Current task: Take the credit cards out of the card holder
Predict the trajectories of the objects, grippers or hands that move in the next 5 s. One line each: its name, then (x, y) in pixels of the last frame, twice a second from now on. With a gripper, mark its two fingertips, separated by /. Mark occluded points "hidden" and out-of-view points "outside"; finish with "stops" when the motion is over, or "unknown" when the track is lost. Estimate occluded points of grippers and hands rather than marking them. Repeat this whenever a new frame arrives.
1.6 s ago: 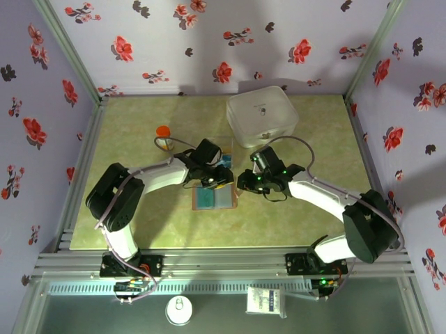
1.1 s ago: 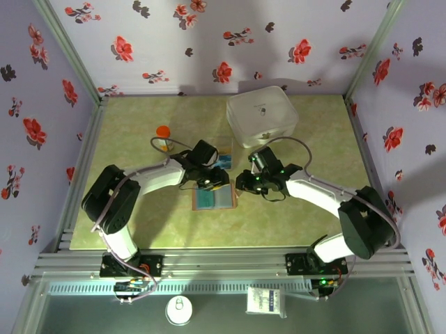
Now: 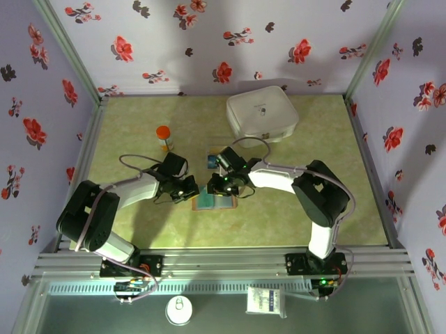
first teal credit card: (206, 197) (207, 197) (208, 196) (209, 196) (210, 196) (210, 196) (210, 196) (210, 196) (214, 195) (218, 193) (225, 179)
robot's right gripper: (207, 193)/(212, 193) (206, 195)/(210, 195) (208, 195)/(212, 195) (210, 194)/(214, 194) (210, 191)/(215, 191) (212, 192)/(217, 192) (212, 195)/(217, 195) (211, 194)/(215, 195) (211, 194)/(213, 194) (219, 190)/(220, 190) (225, 181)/(226, 181)

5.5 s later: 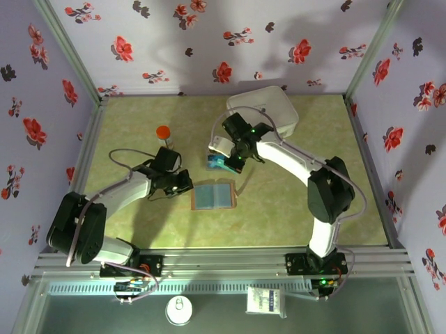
first teal credit card: (226, 165) (224, 138) (222, 138) (220, 146) (220, 146) (220, 146) (220, 146) (220, 145) (220, 145) (220, 142) (221, 146)
robot's left gripper: (192, 183)/(193, 183) (187, 186)/(188, 185) (186, 187)/(186, 186) (186, 187)/(186, 187) (185, 191)/(186, 191) stops
robot's right gripper: (227, 164)/(227, 163) (223, 136)/(223, 136) (221, 137)/(221, 136) (220, 133)/(221, 131) (218, 139)/(221, 131) (219, 143)/(223, 132) (218, 144)/(222, 132) (218, 144)/(222, 132) (218, 141)/(221, 133) (219, 134)/(221, 128) (218, 136)/(221, 127)

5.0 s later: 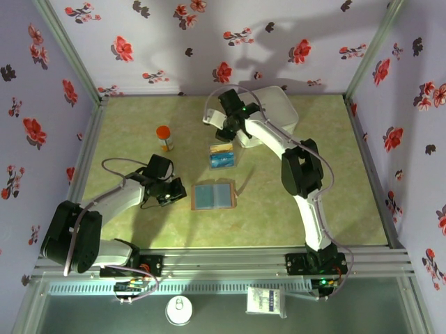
robot's left gripper: (185, 192)/(186, 191) (186, 192)/(186, 191) (185, 193)/(186, 192) (185, 193)/(186, 192) (185, 194)/(186, 193) (185, 193)/(186, 193) (188, 190)/(189, 190) (189, 189)/(189, 188) (190, 189)/(190, 189) (195, 193)/(195, 193) (195, 195)/(195, 195)
robot's right gripper: (218, 136)/(221, 127) (221, 145)/(224, 133) (221, 143)/(224, 132) (216, 126)/(219, 115) (217, 135)/(220, 124) (221, 135)/(227, 126) (224, 151)/(234, 149) (219, 155)/(229, 155) (221, 159)/(229, 160) (213, 177)/(219, 178) (202, 193)/(207, 194)

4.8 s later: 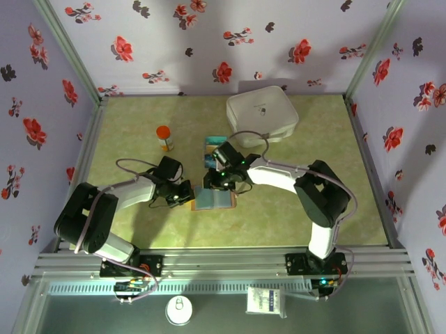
robot's left gripper: (195, 195)/(195, 195) (195, 195)/(195, 195) (195, 195)/(195, 195) (193, 193)/(193, 193) (202, 188)/(205, 186) (207, 190)/(209, 189) (213, 188)/(215, 187) (224, 192)/(231, 189) (224, 192)/(234, 188) (208, 185)/(214, 182) (198, 191)/(199, 190)
robot's right gripper: (203, 186)/(208, 187) (201, 196)/(205, 197) (204, 196)/(208, 197) (209, 196)/(213, 197) (209, 196)/(212, 197) (209, 196)/(212, 197) (219, 181)/(223, 182) (236, 181)/(241, 183) (237, 182)/(244, 184) (224, 184)/(230, 185) (207, 191)/(212, 191)

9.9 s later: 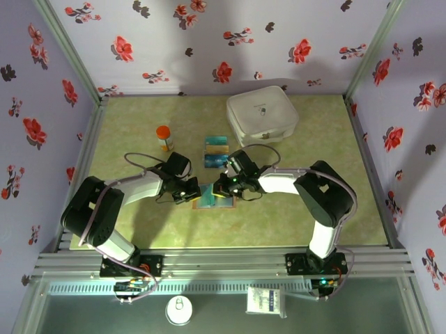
second teal credit card: (208, 195) (219, 194) (220, 193) (220, 193) (221, 193) (222, 190) (227, 174) (226, 160) (223, 149) (219, 138) (218, 140)
robot's left gripper: (201, 192)/(201, 192) (201, 192)/(201, 192) (201, 192)/(201, 192) (204, 193)/(204, 193) (209, 193)/(209, 192) (210, 193)/(210, 193) (201, 194)/(202, 194) (197, 190)/(198, 190) (186, 193)/(188, 192) stops
robot's right gripper: (212, 192)/(212, 193) (223, 192)/(223, 192) (222, 189)/(223, 189) (219, 192)/(222, 192) (220, 193)/(220, 193) (220, 192)/(220, 192) (226, 177)/(226, 177) (228, 156)/(228, 155) (223, 139)/(224, 139) (220, 137)/(220, 136) (218, 136)/(218, 132)

